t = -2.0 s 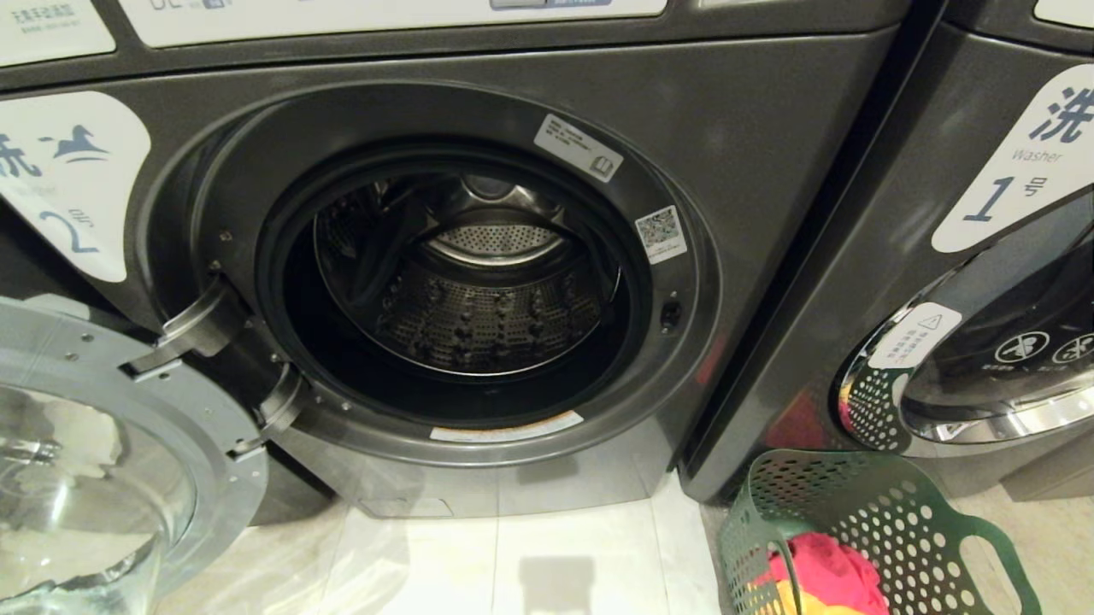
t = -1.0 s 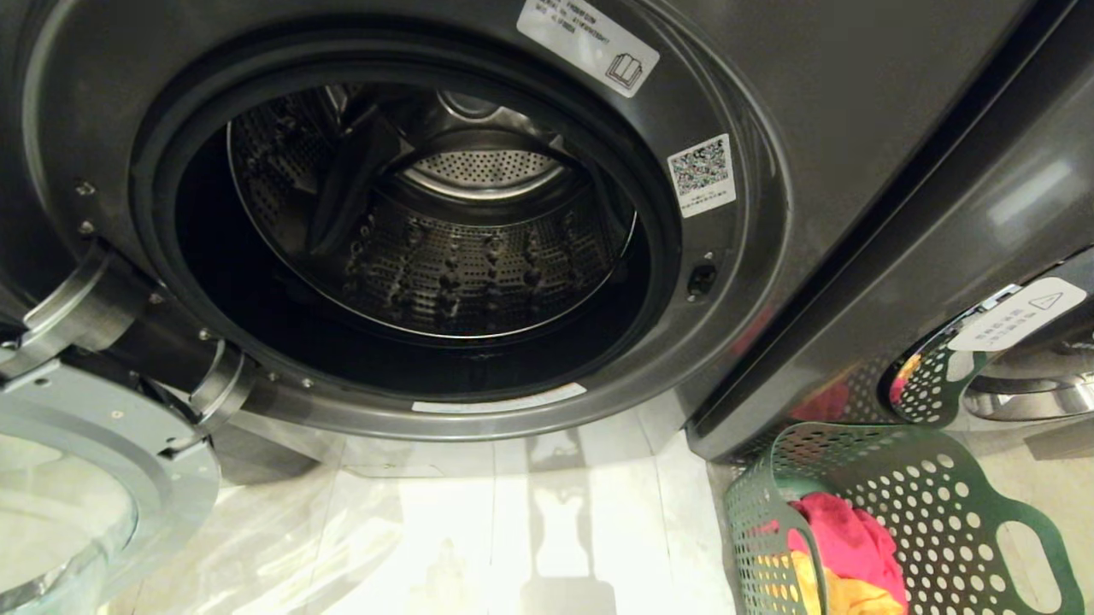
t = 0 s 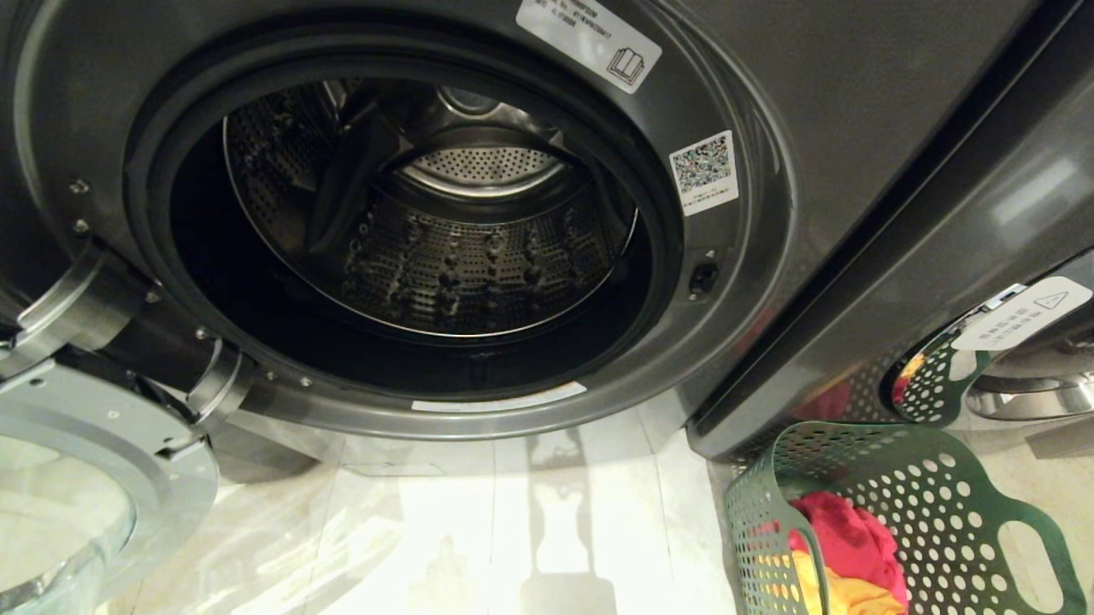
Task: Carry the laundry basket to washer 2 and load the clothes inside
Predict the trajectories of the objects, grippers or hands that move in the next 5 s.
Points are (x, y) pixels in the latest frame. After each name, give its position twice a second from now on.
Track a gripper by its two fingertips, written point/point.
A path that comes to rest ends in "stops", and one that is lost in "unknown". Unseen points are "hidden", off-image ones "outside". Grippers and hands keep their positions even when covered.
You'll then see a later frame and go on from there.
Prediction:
robot's right gripper: outside outside (899, 594)/outside (840, 574)/(915, 597) (814, 570)/(881, 573) (798, 566)/(858, 561) (827, 578)/(882, 554) (835, 600)/(883, 562) (825, 582)/(867, 542) (821, 593)/(861, 553) (833, 591)/(852, 572)

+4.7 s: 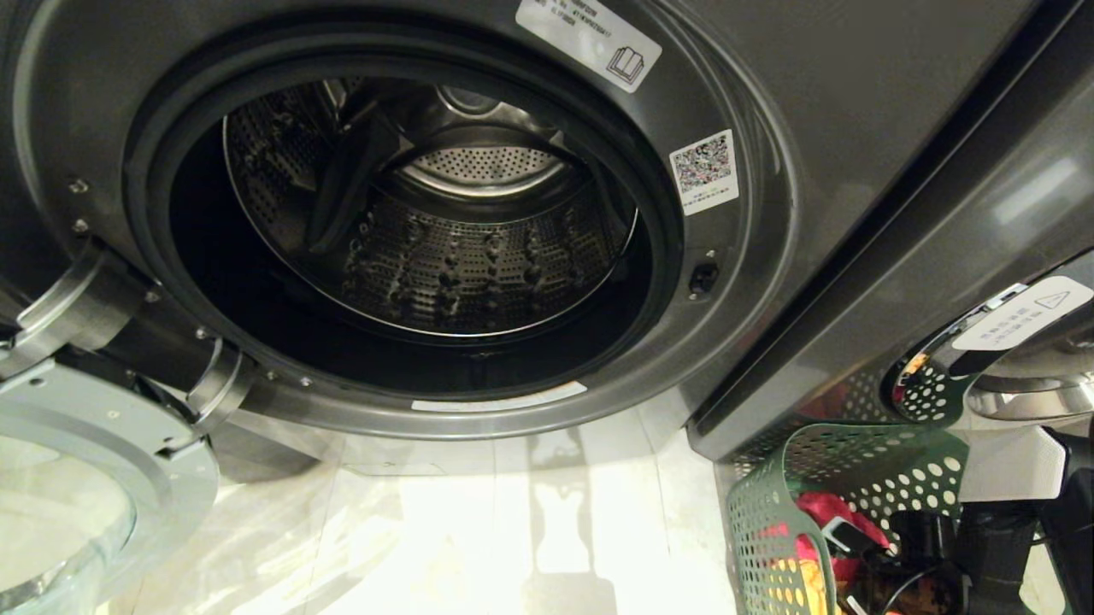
red garment: (844, 550) (846, 553) (871, 543) (897, 532) (932, 510) (982, 470) (1002, 461) (1007, 474) (1024, 512) (1032, 521) (1036, 520)
yellow garment: (827, 595) (829, 596) (850, 593) (872, 589) (900, 576) (934, 551) (950, 554) (952, 568) (945, 593) stops
robot's right gripper: (826, 595)/(857, 565) (844, 584)/(851, 578) (870, 601)/(877, 594) outside (968, 564)/(983, 559) (1032, 530)/(1051, 528) (1048, 541)/(1068, 540) outside outside outside outside

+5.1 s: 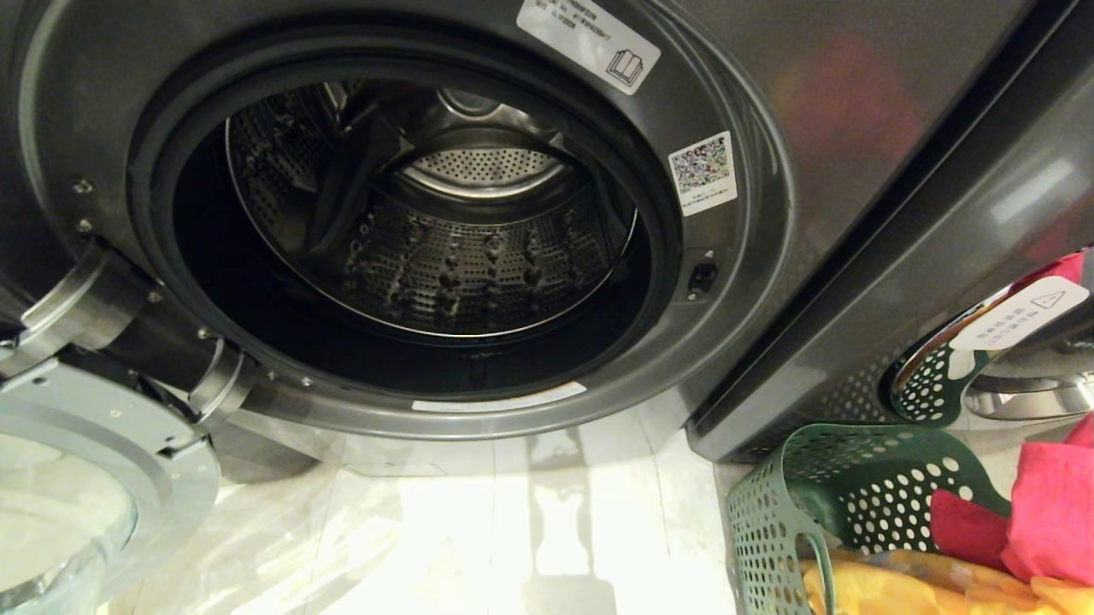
yellow garment: (940, 595) (950, 597) (961, 600) (964, 600) (962, 596) (963, 595) (966, 595) (984, 598) (1024, 605) (1056, 609) (1056, 610)
green perforated laundry basket: (894, 553) (918, 552) (942, 550) (947, 552) (944, 542) (935, 523) (935, 523) (952, 533) (992, 576) hidden hidden

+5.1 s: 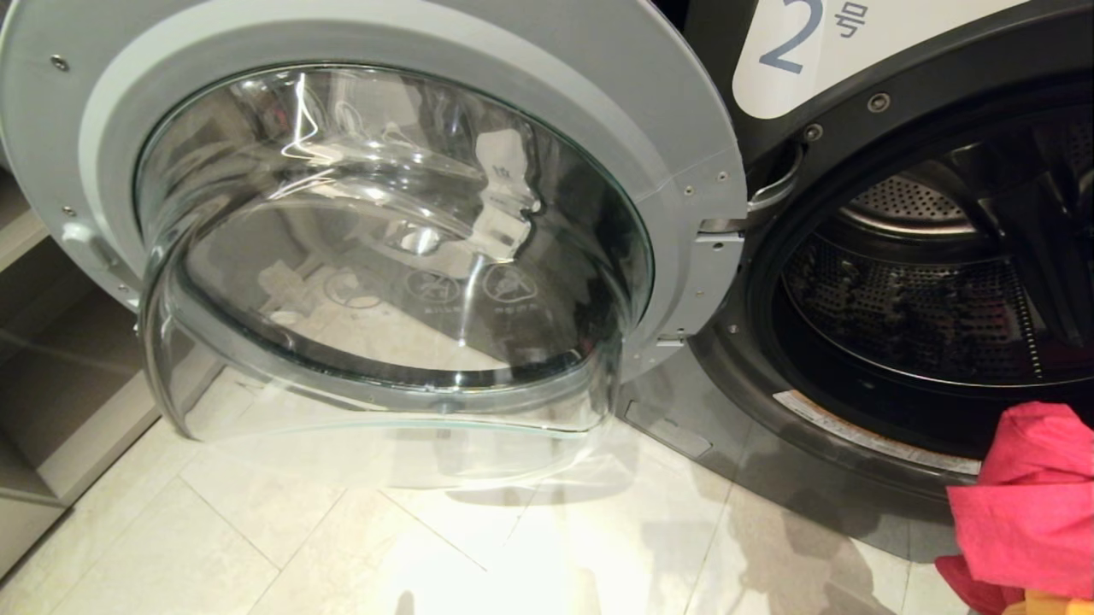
red garment: (1024, 511) (1024, 450) (997, 386) (967, 354) (937, 321) (929, 252) (942, 245) (900, 284) (885, 301) stops
yellow garment: (1055, 610) (1035, 583) (995, 518) (913, 464) (831, 410) (847, 378) (851, 380) (843, 388) (836, 395) stops
robot's right gripper: outside outside outside (1005, 360)/(1025, 357) (975, 264)/(993, 263) (994, 168)/(1013, 166) (1014, 171)/(1033, 169) (966, 215)/(1023, 208) (931, 256)/(1020, 245) (931, 300)/(1043, 291) (925, 376)/(1048, 368)

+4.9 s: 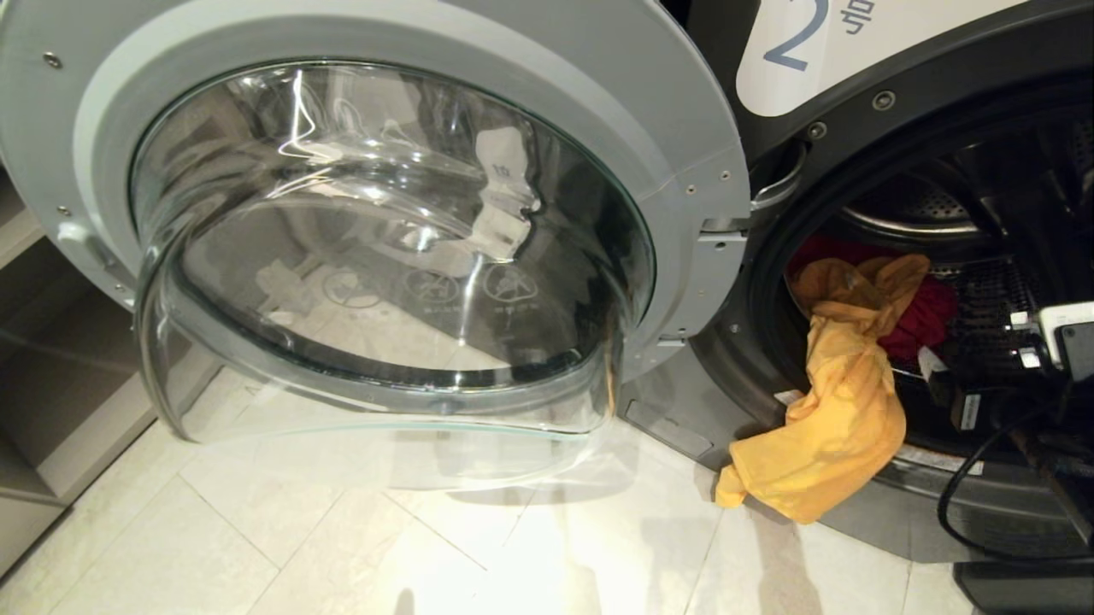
yellow garment: (832, 398) (832, 398) (832, 398) (832, 398) (832, 398) (832, 398) (832, 398) (835, 395) (845, 368) (859, 310) (875, 274)
robot's right gripper: (930, 348)/(1050, 340) (901, 435)/(1019, 436) (852, 456)/(951, 470) (814, 435)/(903, 456) (807, 413)/(894, 435) (801, 413)/(887, 435) (823, 413)/(870, 426) (860, 425)/(866, 426) (891, 357)/(898, 358) (926, 222)/(934, 222) (968, 183)/(977, 183)

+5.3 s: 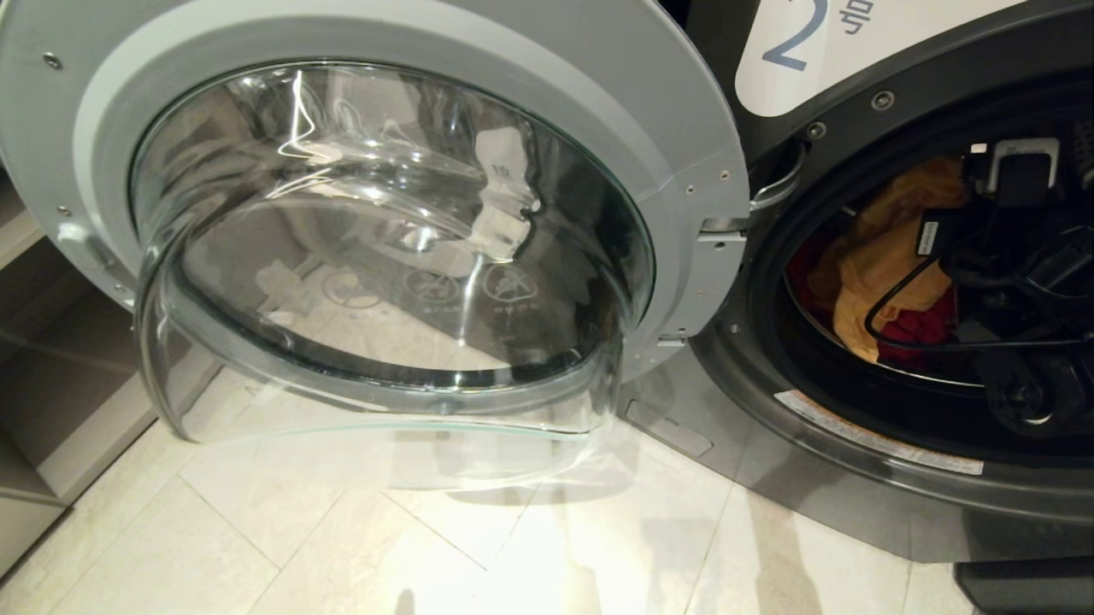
red garment: (885, 304) (885, 304) (885, 304) (885, 304) (885, 304) (882, 303) (804, 279) (640, 248) (509, 249) (414, 263) (395, 266)
yellow garment: (884, 258) (866, 281) (851, 301) (851, 301) (851, 301) (847, 299) (766, 279) (597, 257) (460, 266) (363, 289) (344, 294)
green perforated laundry basket: hidden hidden hidden hidden hidden hidden hidden (976, 557) (892, 504) (815, 468) (800, 461)
robot's right gripper: (979, 187)/(991, 187) (936, 206)/(1012, 205) (924, 299)/(1030, 297) (1016, 375)/outside outside outside outside outside outside (1067, 527)/(1073, 527) (960, 535)/(964, 535)

